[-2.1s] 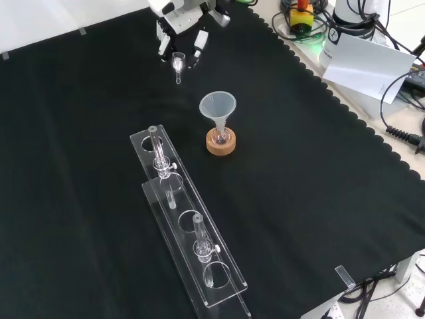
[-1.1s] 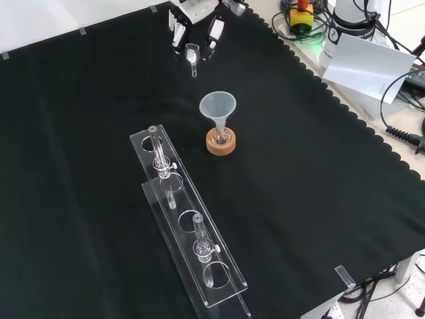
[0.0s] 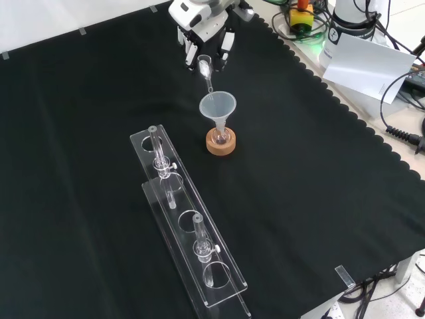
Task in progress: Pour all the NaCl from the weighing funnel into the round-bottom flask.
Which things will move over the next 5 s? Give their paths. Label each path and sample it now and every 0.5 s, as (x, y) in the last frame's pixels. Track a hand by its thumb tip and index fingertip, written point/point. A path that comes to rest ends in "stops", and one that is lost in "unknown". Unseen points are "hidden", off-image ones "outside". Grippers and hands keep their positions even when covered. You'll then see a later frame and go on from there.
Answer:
glass weighing funnel: (206, 70) (207, 73) (209, 75) (207, 72) (208, 73) (208, 74) (210, 76) stops
five-fingered robot hand: (219, 68)/(193, 68) (220, 70)/(193, 71) (222, 72)/(195, 75) (220, 68)/(193, 72) (221, 68)/(194, 73) (222, 68)/(193, 76) (223, 70)/(195, 79) (224, 70)/(195, 81) stops

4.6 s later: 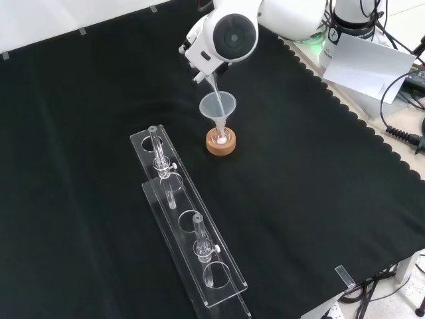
glass weighing funnel: (211, 78) (211, 78) (212, 78) (213, 81) (214, 83) (214, 83) (214, 84) (213, 82) (210, 74) (206, 67) (200, 62)
five-fingered robot hand: (223, 71)/(196, 82) (223, 72)/(196, 83) (222, 72)/(197, 84) (222, 75)/(198, 87) (222, 77)/(198, 89) (222, 77)/(198, 88) (222, 78)/(198, 88) (221, 76)/(197, 87) (221, 68)/(196, 79) (220, 56)/(190, 68) (215, 51)/(185, 61)

